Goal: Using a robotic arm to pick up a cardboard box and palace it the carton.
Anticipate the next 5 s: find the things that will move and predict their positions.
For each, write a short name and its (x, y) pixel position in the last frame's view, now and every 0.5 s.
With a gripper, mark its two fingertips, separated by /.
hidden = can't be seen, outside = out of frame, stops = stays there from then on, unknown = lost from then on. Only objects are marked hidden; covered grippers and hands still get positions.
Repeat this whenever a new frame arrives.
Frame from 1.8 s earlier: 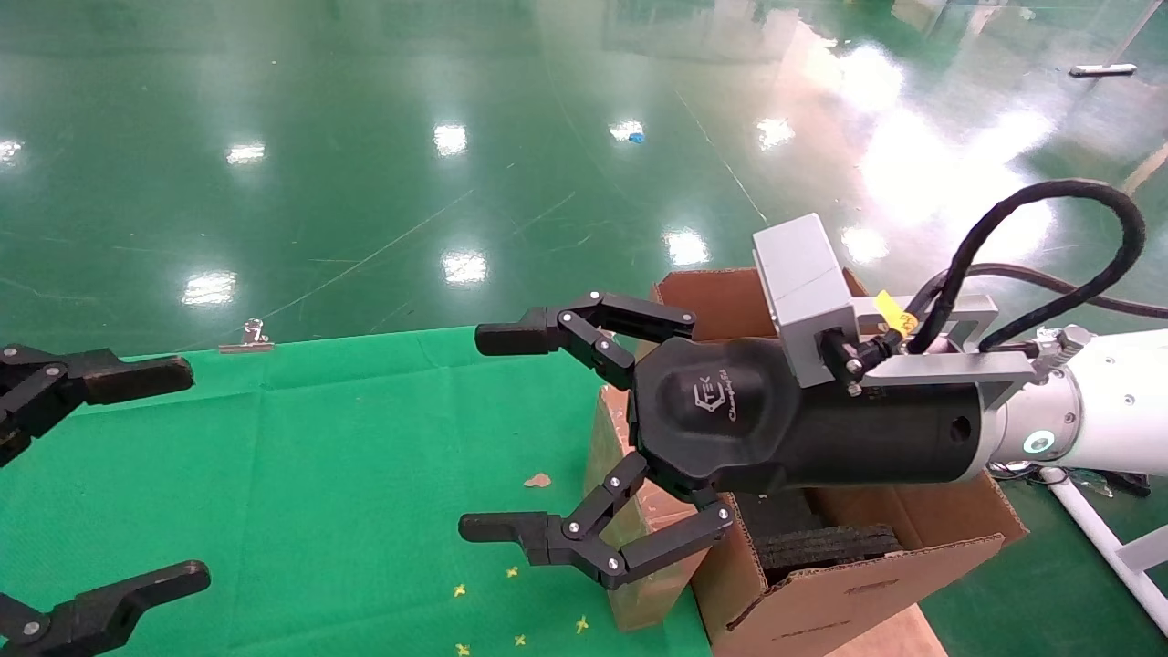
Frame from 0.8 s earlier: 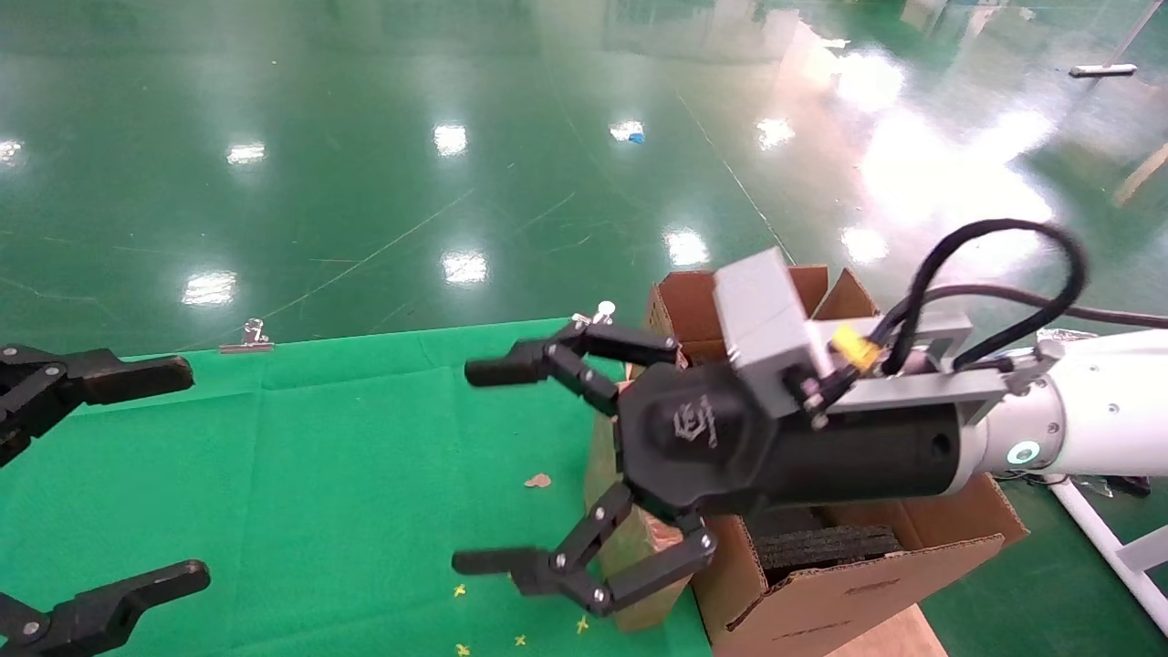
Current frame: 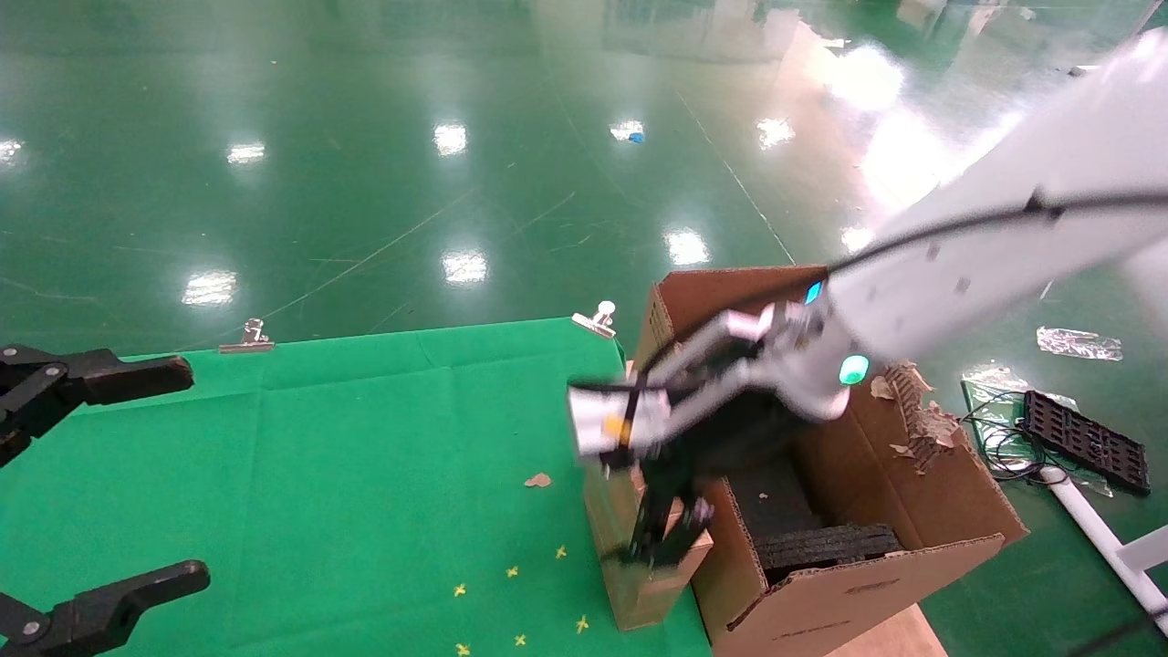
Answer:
small brown cardboard box: (644, 505) (644, 505) (644, 505) (644, 505) (644, 505) (644, 505) (649, 504) (654, 503) (627, 380) (642, 220) (876, 287)
robot's left gripper: outside/(41, 461) outside/(41, 461) outside/(41, 461) outside/(41, 461) outside/(41, 461) outside/(41, 461) outside/(41, 461) outside/(46, 464) (78, 623)/(71, 481) (98, 571)/(94, 513) (101, 547)/(100, 534)
robot's right gripper: (595, 567)/(573, 474) (684, 515)/(655, 429) (690, 538)/(659, 453) (681, 526)/(662, 440) (654, 521)/(684, 452) (629, 526)/(675, 476) (639, 539)/(682, 487) (654, 547)/(690, 499) (648, 505)/(668, 479) (687, 270)/(699, 260) (862, 309)/(875, 305)

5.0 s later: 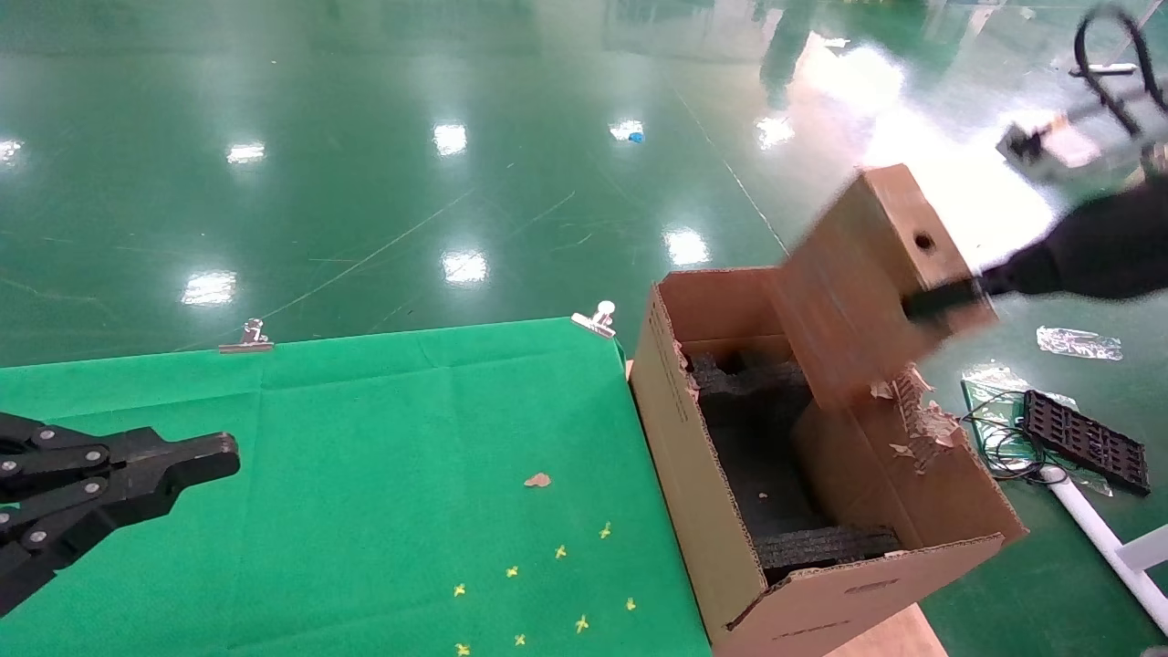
small brown cardboard box: (876, 287) (896, 403) (889, 423) (867, 438) (848, 448) (845, 444) (830, 459) (817, 471) stops
robot's left gripper: (101, 547)/(100, 534) (101, 551)/(99, 530) (95, 584)/(89, 504) (69, 639)/(61, 473) outside/(43, 462) stops
robot's right gripper: (862, 309)/(875, 305) (912, 409)/(926, 407) (915, 439)/(929, 437) (885, 461)/(898, 460) (855, 474)/(867, 472) (848, 466)/(859, 463) (851, 463)/(874, 459) (836, 431)/(878, 422) (838, 318)/(892, 302) (771, 308)/(819, 288) (637, 354)/(674, 322)

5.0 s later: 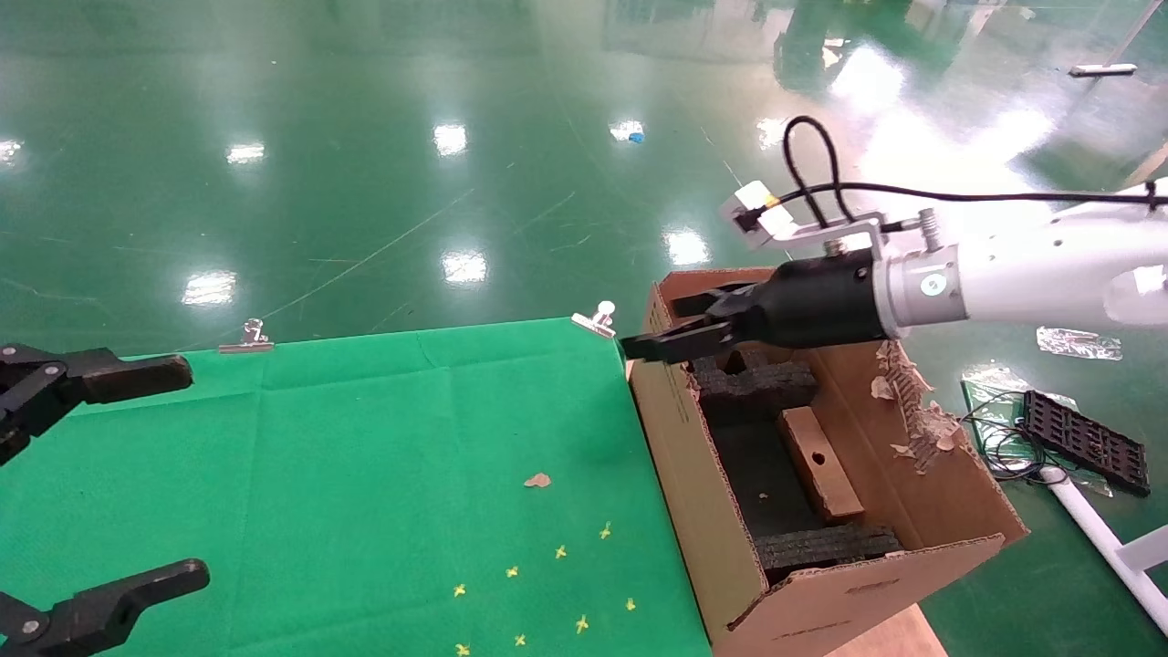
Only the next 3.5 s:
robot's right gripper: (637, 354)/(674, 322) (545, 392)/(574, 338) (494, 454)/(511, 355) (487, 545)/(491, 389) (487, 539)/(492, 387) stops

